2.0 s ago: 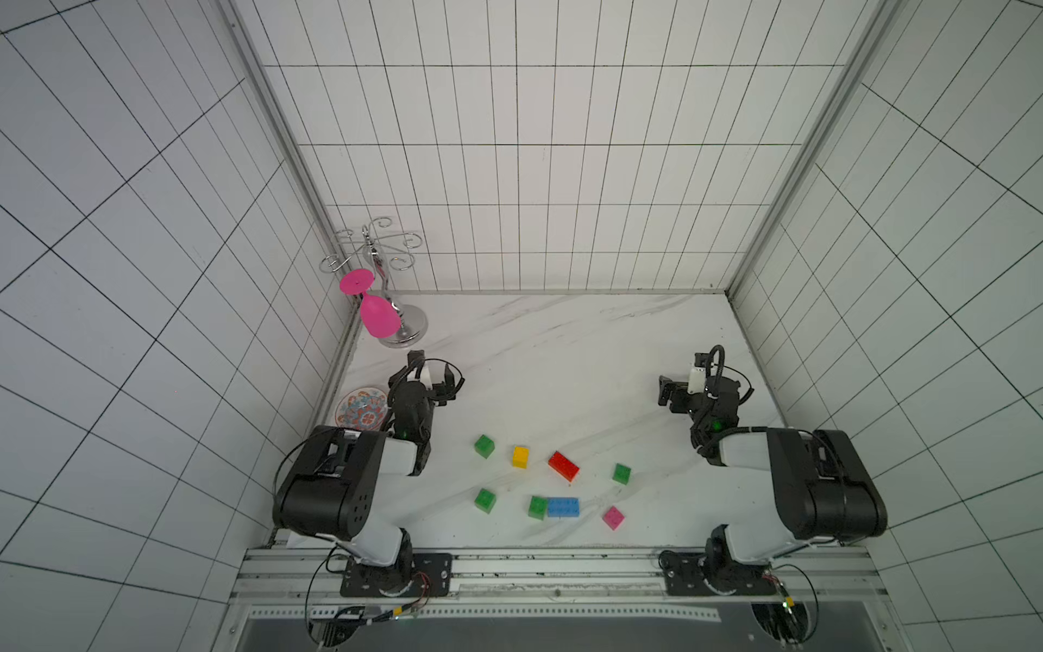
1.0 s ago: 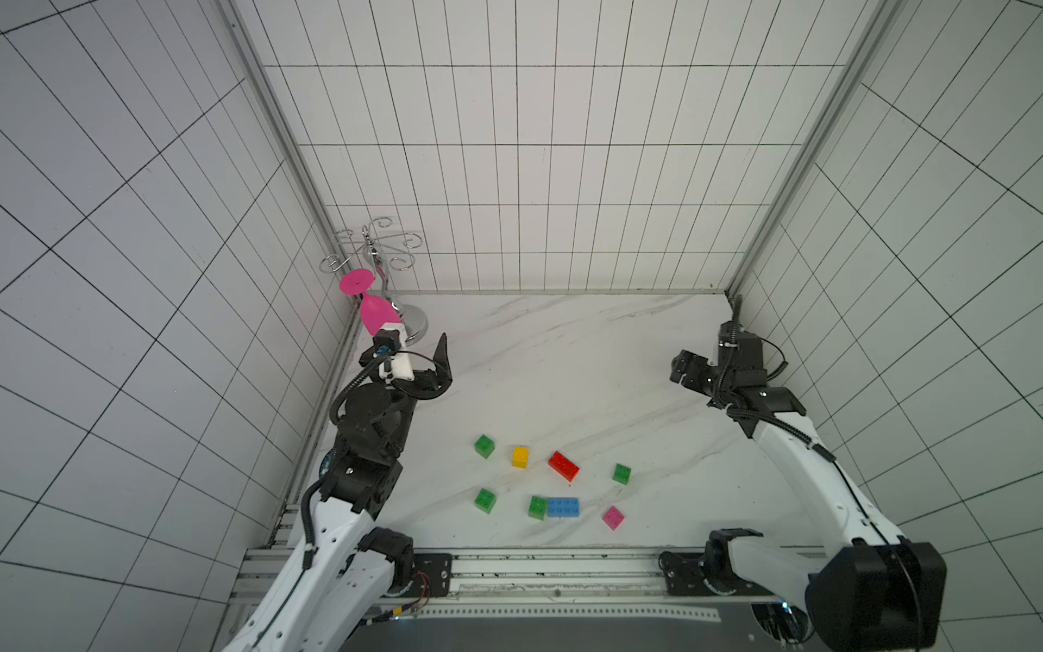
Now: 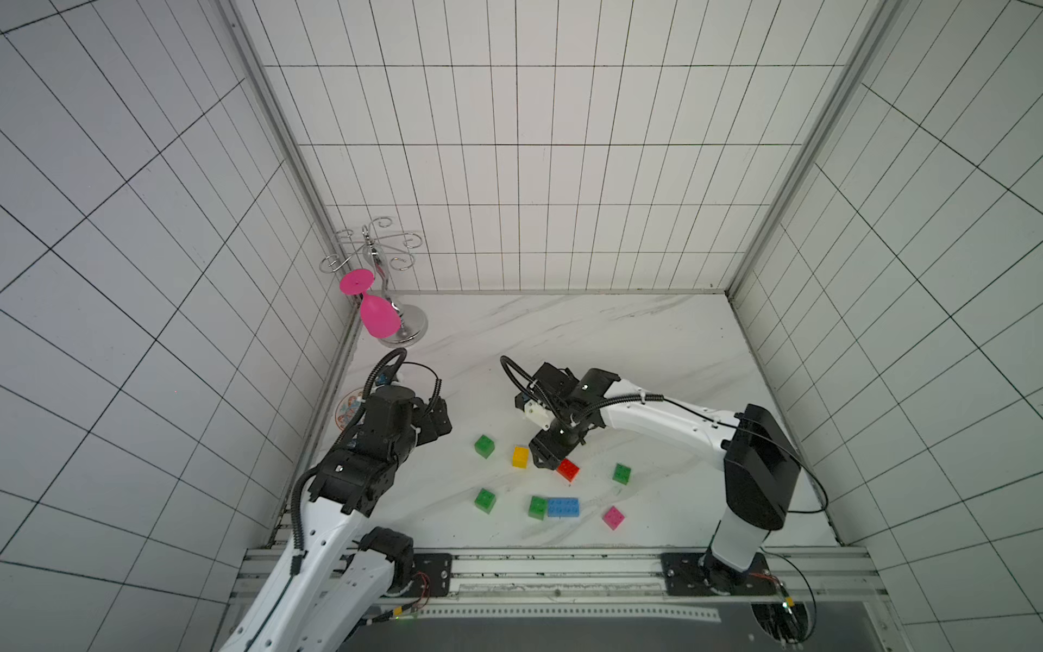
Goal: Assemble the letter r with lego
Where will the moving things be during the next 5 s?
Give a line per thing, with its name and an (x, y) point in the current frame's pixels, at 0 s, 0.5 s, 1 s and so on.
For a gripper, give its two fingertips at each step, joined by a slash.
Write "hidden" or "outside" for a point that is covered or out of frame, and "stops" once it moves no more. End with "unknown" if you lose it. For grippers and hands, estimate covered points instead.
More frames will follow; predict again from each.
green square lego brick: (484, 445) (484, 445) (484, 445) (484, 445) (484, 445) (484, 445) (484, 445) (487, 450) (504, 473) stops
left gripper: (442, 401)/(433, 401) (447, 413)/(435, 409) (452, 425)/(437, 417) (455, 432)/(437, 420) (456, 435)/(438, 424) (458, 435)/(440, 422) (465, 431)/(452, 416) (479, 445)/(477, 429) (495, 471)/(502, 455) (468, 401)/(464, 388) (427, 399)/(399, 404)
right gripper: (536, 465)/(551, 468) (524, 466)/(541, 470) (512, 468)/(532, 472) (510, 466)/(530, 471) (509, 462)/(528, 468) (512, 456)/(531, 463) (531, 451)/(549, 463) (556, 448)/(574, 463) (569, 447)/(585, 465) (567, 445)/(580, 463) (517, 471)/(538, 468)

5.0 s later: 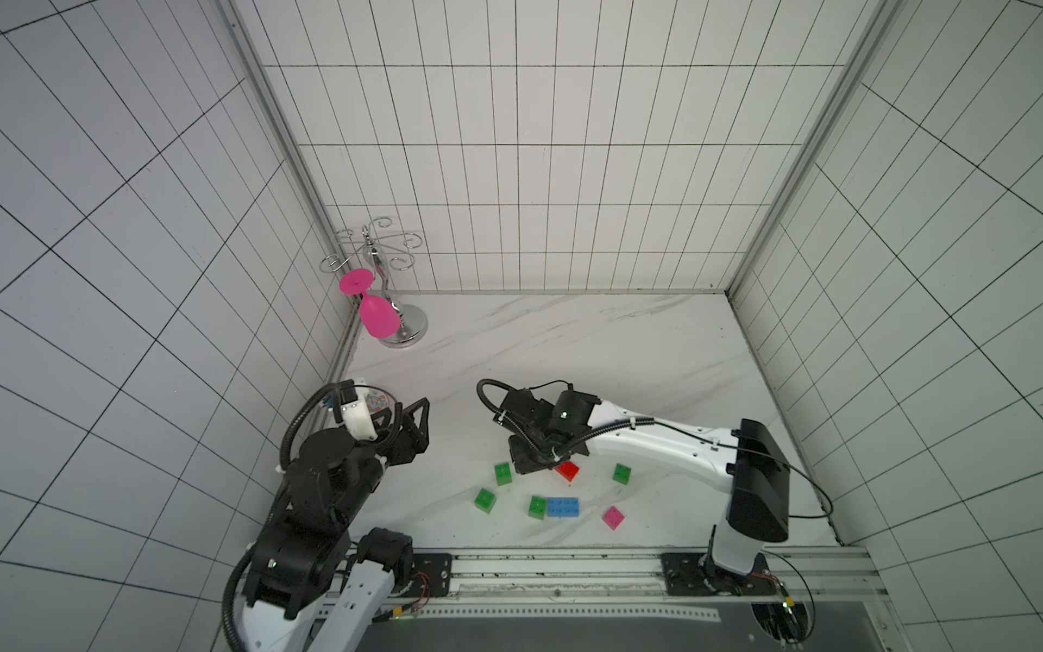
left gripper: (427, 399)/(399, 404) (421, 409)/(380, 419) stops
right gripper: (517, 471)/(538, 468) (492, 483)/(516, 477) (487, 479)/(513, 472) (487, 477)/(513, 469) (487, 474)/(513, 466) (487, 473)/(513, 466) (488, 475)/(514, 469) (489, 478)/(515, 472) (488, 476)/(513, 469) stops

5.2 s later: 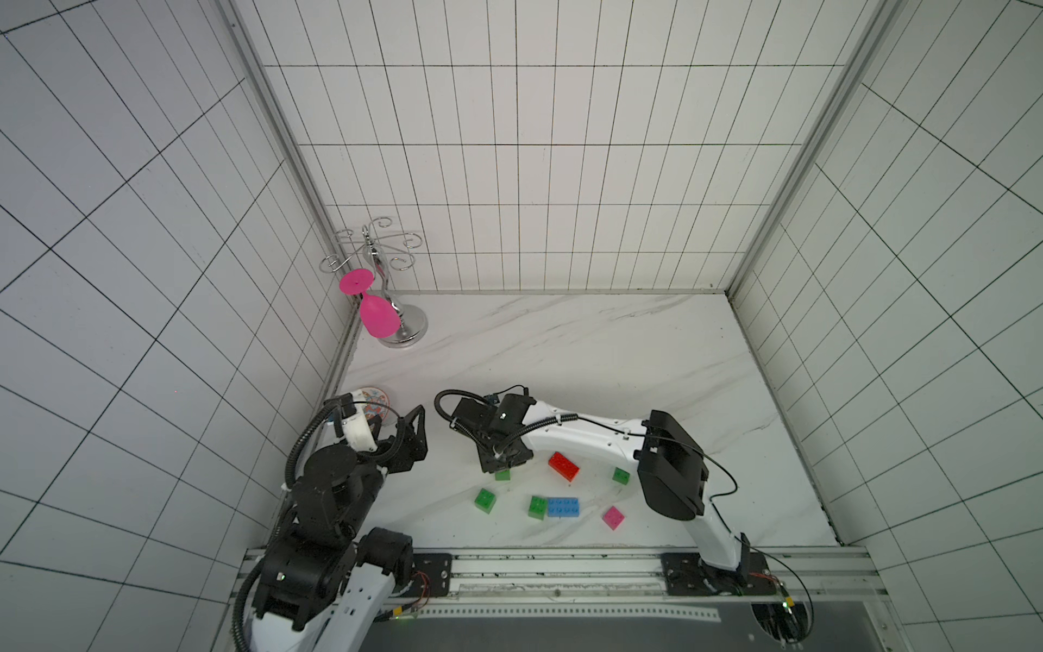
yellow square lego brick: hidden (531, 460) hidden (543, 435) (543, 435) (543, 435) (543, 435) (544, 435) (546, 435) hidden hidden
left gripper: (424, 406)/(380, 416) (427, 404)/(399, 409) (435, 405)/(419, 400) (442, 406)/(427, 395) stops
right gripper: (489, 469)/(513, 466) (508, 467)/(533, 463) (531, 451)/(554, 445) (535, 439)/(557, 433) (531, 439)/(554, 431) (532, 439)/(554, 430) (533, 437)/(554, 429) (534, 438)/(555, 430) (535, 441)/(557, 432) (529, 457)/(550, 448) (523, 473)/(544, 463)

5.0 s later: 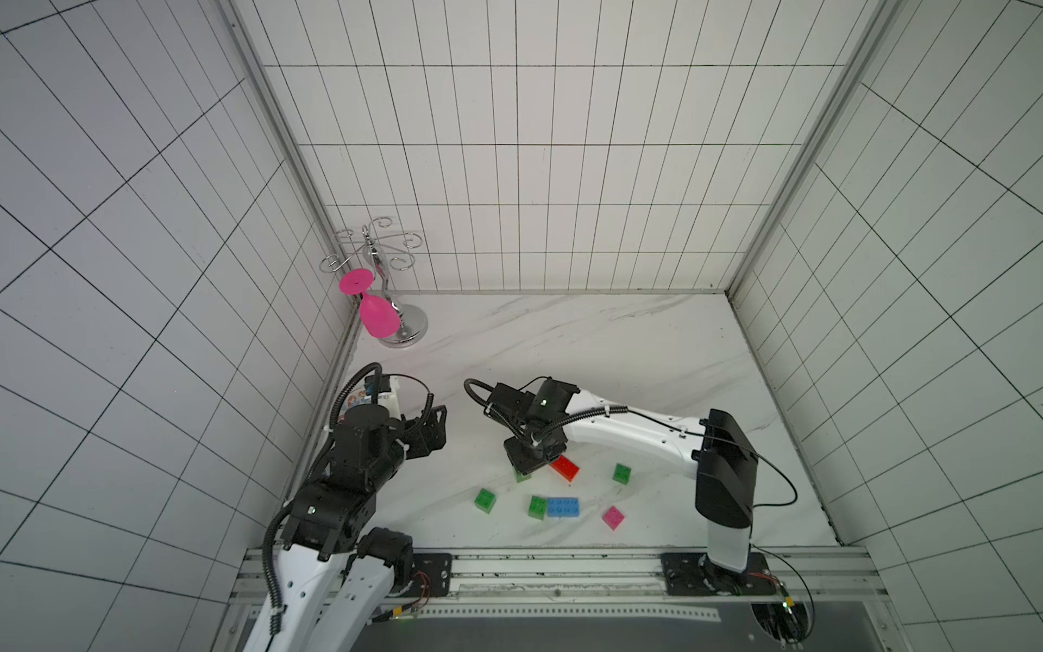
right gripper: (523, 473)/(544, 463) (519, 474)/(541, 464) (516, 472)/(537, 463) (513, 470)/(535, 462) (512, 469)/(535, 461) (512, 471)/(536, 461) (512, 473)/(538, 461) (511, 460)/(549, 442) (543, 460)/(570, 446) (560, 467)/(580, 454) (559, 466)/(579, 454)

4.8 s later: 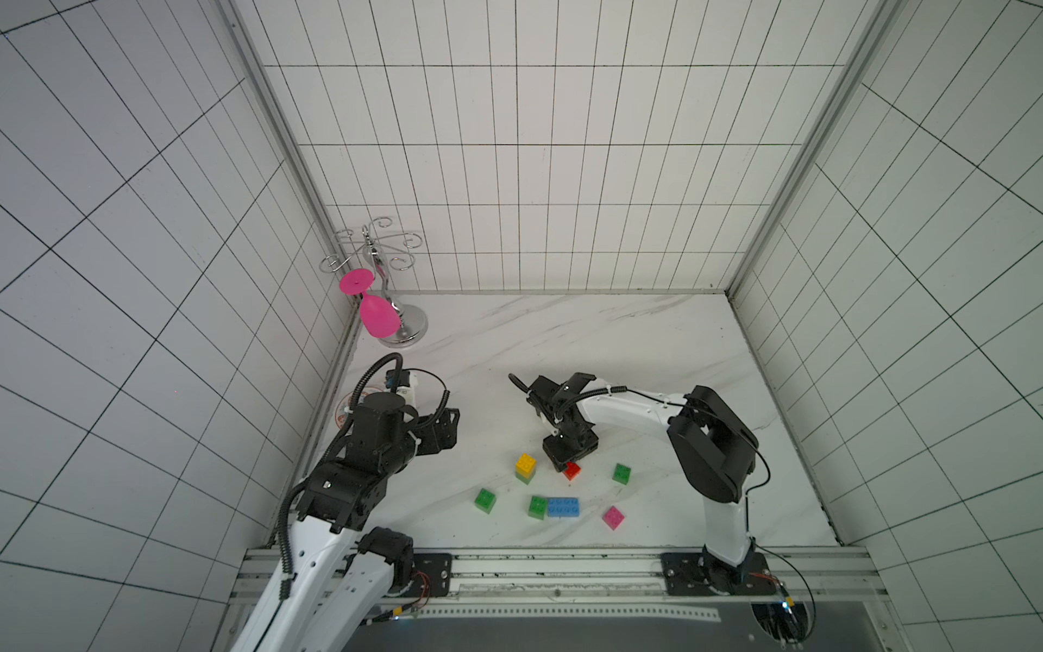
red long lego brick: (567, 465) (574, 460) (626, 443) (627, 456) stops
left gripper: (458, 409)/(448, 391) (461, 411)/(450, 391) (538, 468)/(528, 448) (538, 468)/(530, 452) (539, 465)/(533, 452) (539, 464)/(533, 451) (538, 462)/(533, 450) stops
right gripper: (557, 469)/(577, 456) (562, 461)/(582, 452) (614, 437)/(639, 440) (616, 452)/(641, 456) stops

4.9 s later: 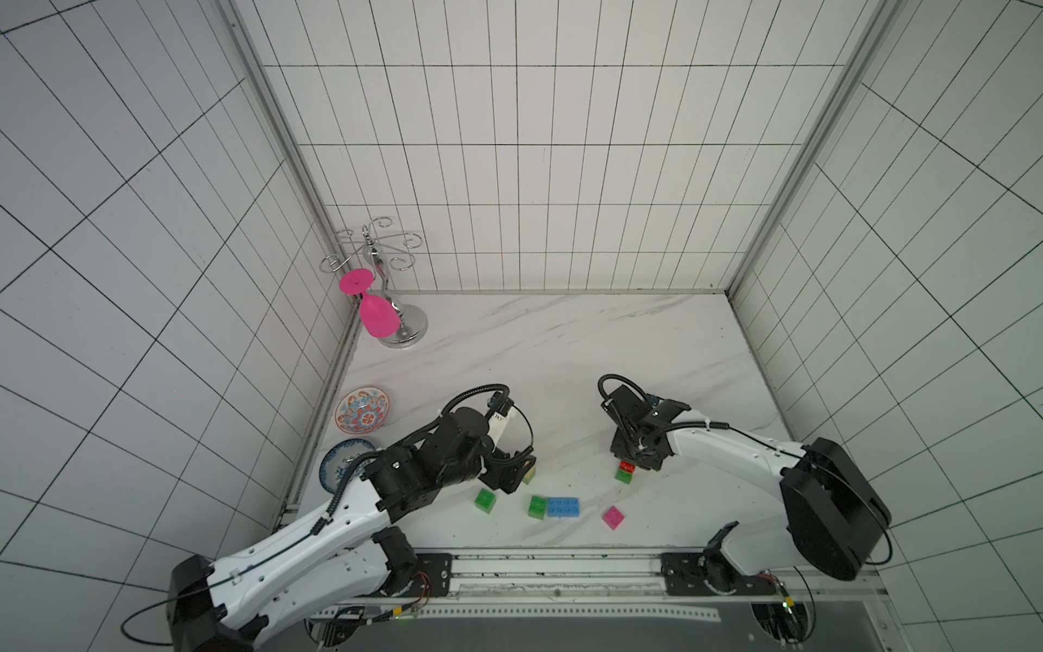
red long lego brick: (629, 460) (613, 447) (593, 443) (581, 439) (580, 437) (580, 437) hidden hidden hidden (567, 432) (561, 432)
green square lego brick: (624, 473) (613, 460) (598, 456) (587, 452) (585, 450) (585, 450) (587, 450) (588, 450) (585, 450) (579, 451) hidden
left gripper: (536, 458)/(531, 447) (528, 450)/(523, 440) (509, 441)/(494, 433) (497, 435)/(476, 429) (497, 435)/(477, 429) (497, 437)/(479, 429) (495, 435)/(476, 429) (495, 435)/(476, 429) (491, 432)/(470, 424) (484, 427)/(462, 417) (488, 428)/(467, 413)
right gripper: (618, 456)/(641, 466) (601, 447)/(624, 447) (583, 445)/(605, 438) (572, 442)/(593, 434) (570, 440)/(593, 434) (574, 447)/(595, 438) (575, 448)/(598, 442) (575, 448)/(598, 442) (573, 450)/(596, 451) (570, 452)/(592, 465) (562, 453)/(584, 472)

